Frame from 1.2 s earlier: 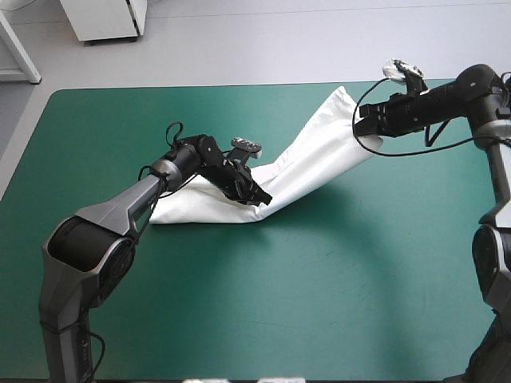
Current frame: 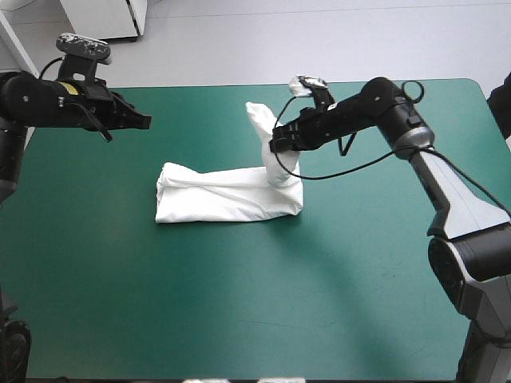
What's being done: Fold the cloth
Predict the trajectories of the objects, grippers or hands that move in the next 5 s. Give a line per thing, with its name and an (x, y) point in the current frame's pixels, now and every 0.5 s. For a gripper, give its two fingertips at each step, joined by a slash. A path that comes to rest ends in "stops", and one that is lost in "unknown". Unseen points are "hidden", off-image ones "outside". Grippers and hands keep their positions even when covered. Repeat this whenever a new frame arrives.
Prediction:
white cloth: (239, 184) (229, 188) (219, 191) (217, 191) (217, 191) (217, 191) (217, 191) (217, 191) (227, 189) (304, 174) (381, 181)
left gripper: (148, 124)/(150, 119) (140, 130)/(142, 124) (132, 135)/(133, 129) (128, 137)/(130, 131) (115, 165)/(97, 144) (117, 168)/(109, 148) (117, 168)/(111, 148) (117, 167)/(111, 148) (118, 167)/(112, 147) (126, 171)/(122, 148) (130, 171)/(125, 148)
right gripper: (270, 148)/(271, 143) (232, 169)/(232, 164) (194, 190)/(193, 185) (193, 178)/(191, 170) (274, 156)/(268, 141) (273, 184)/(272, 162) (264, 187)/(265, 165) (259, 187)/(259, 165) (274, 189)/(265, 170) (351, 175)/(337, 156) (432, 194)/(416, 167)

